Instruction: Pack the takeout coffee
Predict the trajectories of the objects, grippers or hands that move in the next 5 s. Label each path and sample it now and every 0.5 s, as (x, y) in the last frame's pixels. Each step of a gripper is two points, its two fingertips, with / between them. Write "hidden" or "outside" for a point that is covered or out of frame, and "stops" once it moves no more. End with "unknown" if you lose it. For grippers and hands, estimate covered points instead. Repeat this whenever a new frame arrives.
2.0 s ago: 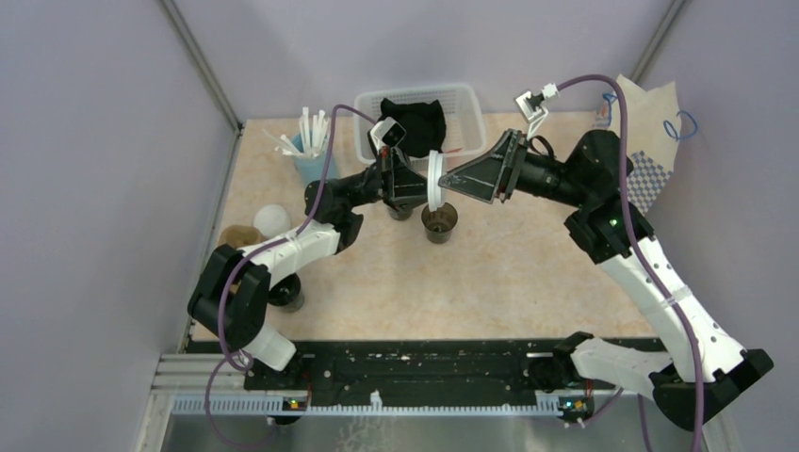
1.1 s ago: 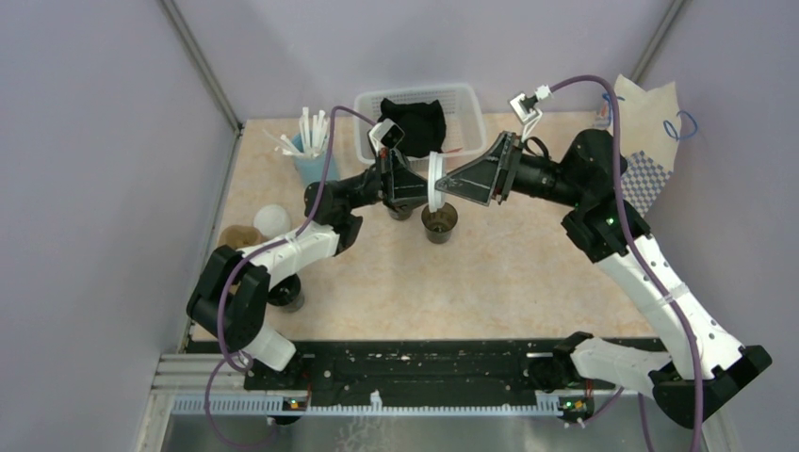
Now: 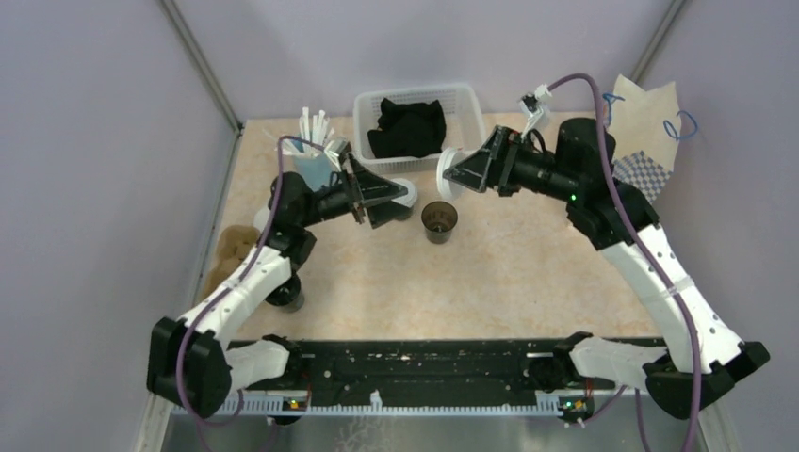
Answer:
white cup lid: (447, 174) (441, 191) (440, 206) (441, 212) stops
robot's left gripper: (410, 207)/(408, 189) (375, 218)/(397, 212) (365, 220)/(392, 220) (368, 222)/(394, 224) (370, 224)/(396, 226) (371, 223)/(398, 225) (372, 222)/(398, 224) (401, 223)/(422, 220) (415, 224)/(431, 214) stops
robot's right gripper: (446, 172)/(466, 173) (431, 199)/(460, 192) (426, 208)/(454, 195) (425, 214)/(453, 201) (425, 220)/(453, 206) (424, 222)/(453, 209) (421, 212)/(454, 198) (456, 199)/(481, 205) (443, 197)/(458, 206) stops

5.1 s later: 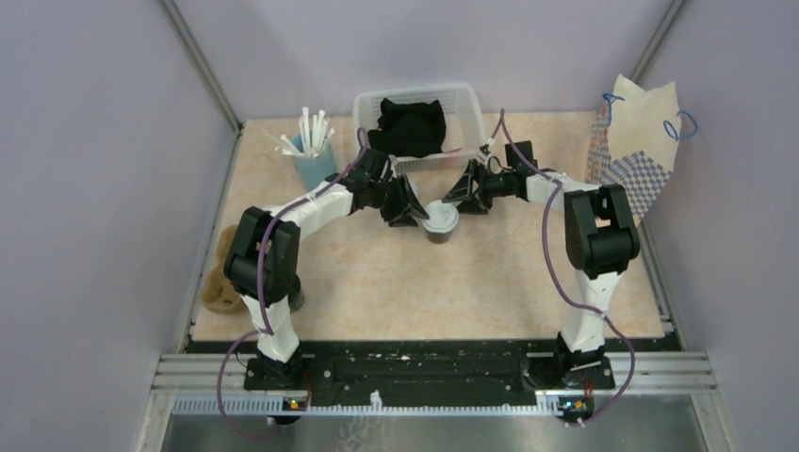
white cup lid: (439, 217) (439, 217) (439, 217) (439, 217) (439, 217) (439, 217) (441, 216) (454, 208) (467, 210) stops
dark coffee cup: (439, 222) (439, 222) (439, 222) (439, 222) (439, 222) (439, 222) (442, 219) (455, 198) (466, 199) stops
robot's left gripper: (418, 224)/(428, 218) (418, 224)/(428, 218) (418, 224)/(428, 218) (418, 225)/(429, 219) (418, 225)/(428, 220) (419, 225)/(429, 220) (419, 225)/(429, 220) (413, 237)/(424, 232) (410, 237)/(424, 231) stops
robot's right gripper: (443, 203)/(453, 212) (447, 201)/(460, 215) (449, 220)/(459, 231) (451, 215)/(459, 225) (455, 205)/(467, 218) (445, 220)/(455, 229) (440, 225)/(454, 236) (447, 215)/(462, 228) (462, 202)/(485, 195) (470, 217)/(488, 203) (471, 208)/(481, 202)

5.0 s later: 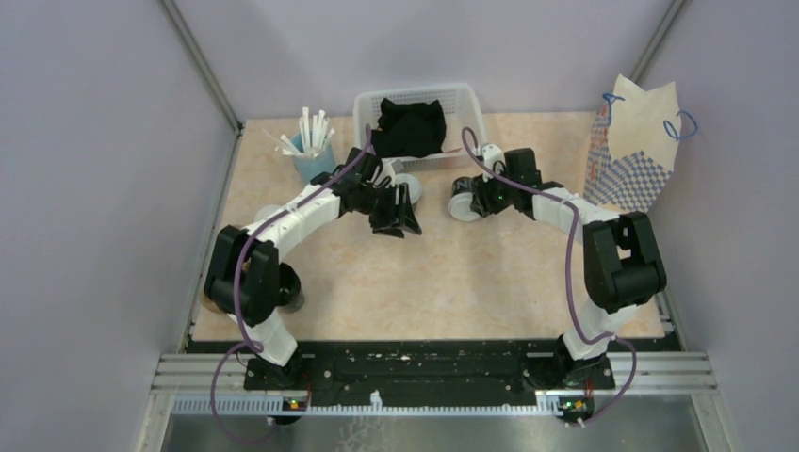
white cup lid: (464, 207) (452, 204) (438, 201) (438, 195) stops
dark coffee cup: (464, 197) (452, 205) (438, 205) stops
checkered paper bag: (633, 156) (633, 156) (633, 156) (633, 156) (633, 156) (630, 158) (627, 159) (625, 160) (625, 160) (550, 201) (534, 212)
robot's left gripper: (405, 235)/(421, 232) (403, 229)/(419, 225) (397, 222)/(412, 217) (395, 218)/(410, 213) (393, 217)/(410, 211) (385, 216)/(405, 209) (377, 226)/(399, 217) (376, 198)/(403, 197) (354, 194)/(388, 198) (299, 199)/(333, 186) (303, 218)/(335, 200)
robot's right gripper: (471, 208)/(481, 202) (461, 209)/(469, 210) (447, 208)/(452, 215) (447, 205)/(452, 215) (447, 188)/(460, 209) (482, 180)/(510, 186) (552, 146)/(599, 148) (592, 138)/(628, 139) (592, 148)/(597, 148) (534, 190)/(534, 190) (503, 224)/(506, 224)

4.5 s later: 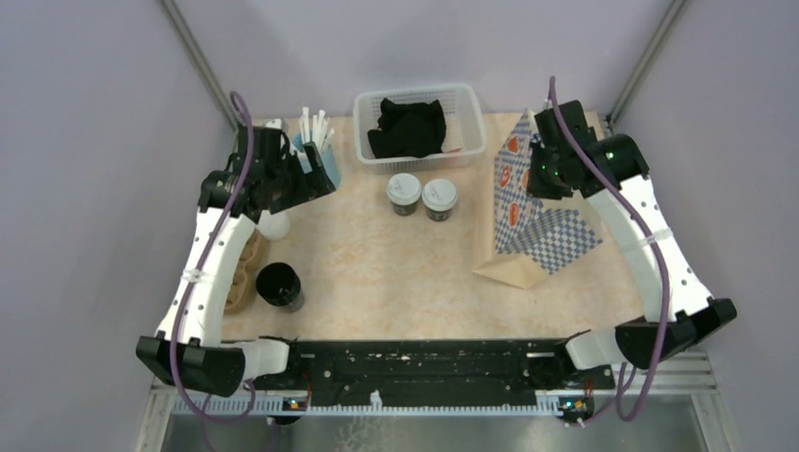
checkered paper bag: (544, 204) (533, 212) (522, 221) stops
cardboard cup carrier: (232, 266) (232, 266) (232, 266) (232, 266) (232, 266) (232, 266) (232, 266) (232, 265) (232, 261) (259, 219) (304, 157)
robot's left gripper: (299, 201)/(333, 188) (303, 218)/(335, 200) (275, 226)/(306, 206) (251, 235)/(275, 223) (250, 234)/(265, 226) (257, 232)/(261, 230) (255, 234)/(263, 229) (257, 234)/(260, 232) (249, 224)/(250, 223) (219, 199)/(220, 198) (265, 118)/(265, 118)
robot's right gripper: (532, 193)/(533, 193) (502, 225)/(507, 224) (486, 203)/(521, 196) (486, 214)/(520, 206) (482, 209)/(515, 197) (482, 210)/(514, 197) (481, 209)/(513, 196) (481, 210)/(513, 196) (480, 210)/(511, 197) (482, 196)/(515, 184) (448, 193)/(476, 181)

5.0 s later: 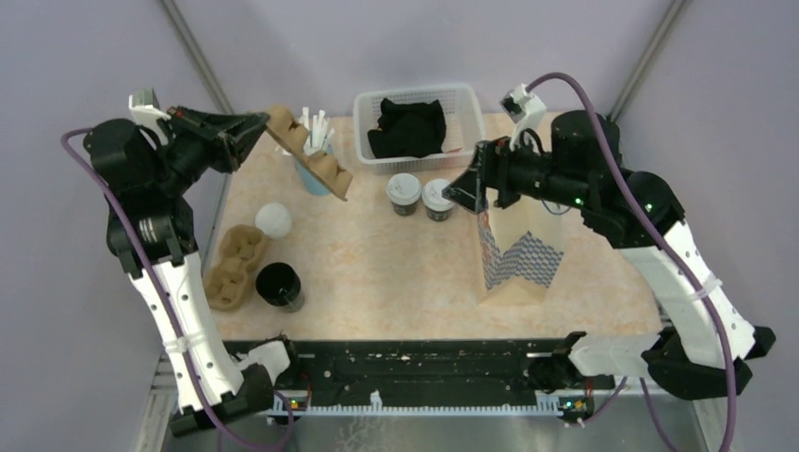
checkered paper bag: (517, 225) (517, 225) (517, 225) (517, 225) (517, 225) (517, 225) (517, 225) (517, 225) (517, 225) (511, 226) (500, 228)
cardboard cup carrier: (307, 152) (328, 161) (335, 158) (336, 156) (382, 144) (492, 134) (579, 155) (591, 152) (582, 159) (563, 174) (536, 195)
robot's left gripper: (265, 114)/(265, 113) (277, 123)/(276, 122) (279, 124)/(278, 124) (281, 123)/(280, 123) (292, 138)/(273, 109) (327, 146)/(329, 111) (467, 188)/(496, 180) (466, 200)/(502, 199) (473, 250)/(507, 243) (477, 237)/(492, 234) (464, 233)/(464, 233)
robot's right gripper: (443, 191)/(471, 179) (356, 228)/(385, 204) (382, 206)/(398, 186) (380, 194)/(388, 182) (394, 176)/(394, 176) (552, 172)/(552, 172) (604, 217)/(604, 217) (631, 196)/(631, 196) (637, 191)/(638, 191) (621, 210)/(621, 210) (590, 219)/(591, 218)

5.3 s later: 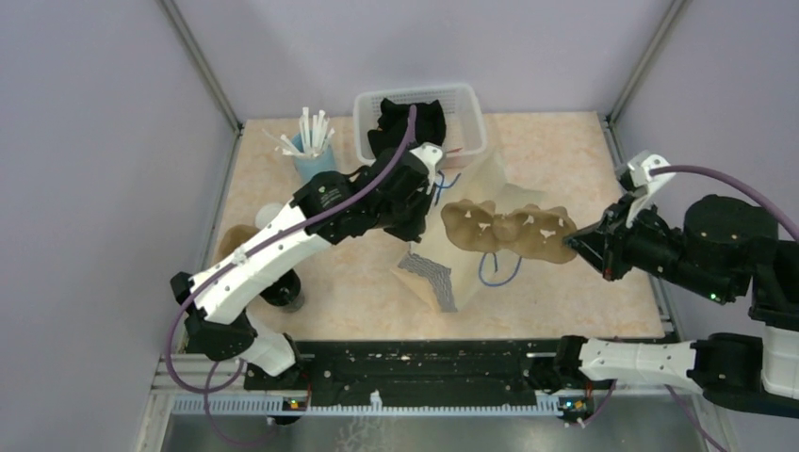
checkered paper bag: (464, 234) (458, 236) (457, 241) (458, 237) (459, 240) (457, 235) (451, 238) (441, 248) (430, 250) (407, 247) (383, 244)
cardboard cup carrier: (509, 230) (479, 243) (455, 258) (450, 246) (449, 235) (451, 235) (444, 244) (447, 263) (436, 271) (414, 267) (391, 262)
robot's left gripper: (423, 228)/(423, 228) (406, 234)/(406, 234) (414, 228)/(414, 228) (411, 234)/(411, 234) (404, 234)/(404, 234) (404, 236)/(404, 236) (404, 237)/(404, 237) (380, 208)/(420, 217) (323, 234)/(365, 229) (356, 232)/(380, 232) (325, 225)/(325, 225)
robot's right gripper: (564, 235)/(564, 235) (519, 242)/(519, 242) (479, 251)/(479, 251) (469, 239)/(469, 239) (469, 212)/(493, 196) (502, 203)/(540, 187) (511, 221)/(513, 220) (503, 234)/(504, 234) (491, 243)/(492, 243) (488, 239)/(489, 239) (460, 219)/(479, 218)

